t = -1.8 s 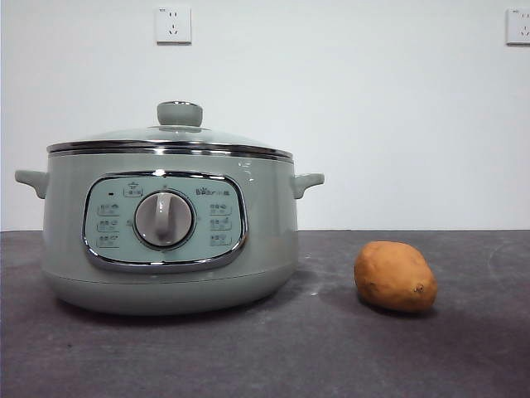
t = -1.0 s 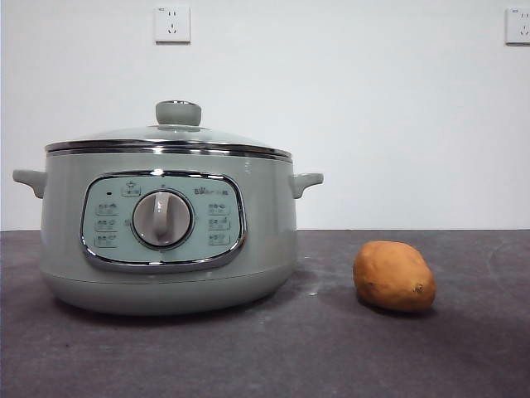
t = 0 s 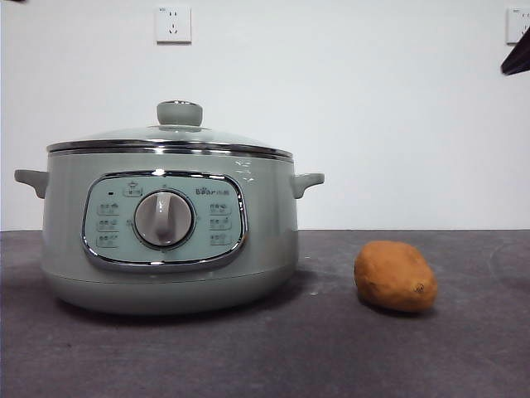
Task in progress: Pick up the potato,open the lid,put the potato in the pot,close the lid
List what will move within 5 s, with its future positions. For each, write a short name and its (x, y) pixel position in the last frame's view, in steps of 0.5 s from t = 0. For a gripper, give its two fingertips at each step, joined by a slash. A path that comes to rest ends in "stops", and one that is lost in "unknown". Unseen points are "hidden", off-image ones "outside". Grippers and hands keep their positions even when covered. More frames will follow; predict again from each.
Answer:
orange-brown potato: (395, 276) (395, 276) (395, 276) (397, 272) (420, 204) (453, 114) (447, 81) (337, 66) hidden hidden hidden
glass pot lid with knob: (171, 135) (171, 135) (171, 135) (171, 135) (171, 135) (171, 135) (158, 110) hidden hidden hidden hidden
left gripper: (24, 1)/(54, 0) (79, 20)/(112, 0) (115, 27)/(151, 0) (116, 20)/(153, 0) (124, 43)/(165, 21) (147, 101)/(194, 91) (144, 94)/(192, 91) outside outside outside outside
right gripper: (503, 72)/(528, 120) (453, 82)/(503, 128) (391, 139)/(457, 172) (345, 244)/(418, 248) (371, 212)/(453, 203) (399, 123)/(492, 114) (395, 88)/(487, 82) (294, 67)/(370, 73) (192, 142)/(258, 151) (151, 209)/(227, 218) outside

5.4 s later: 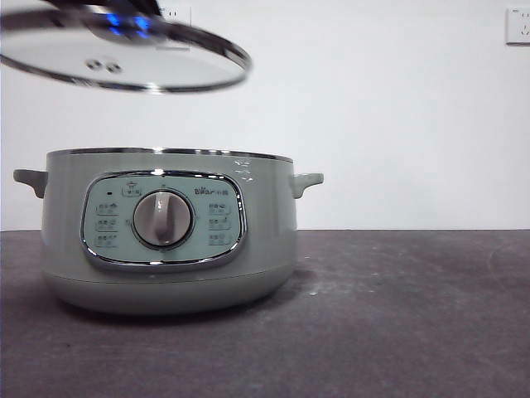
glass pot lid with knob: (121, 49) (180, 131) (171, 135) stops
left gripper: (111, 22)/(160, 18) (168, 120)/(214, 119) (160, 124)/(207, 124) (163, 90)/(216, 79) outside outside (43, 8)/(87, 0) outside outside outside outside

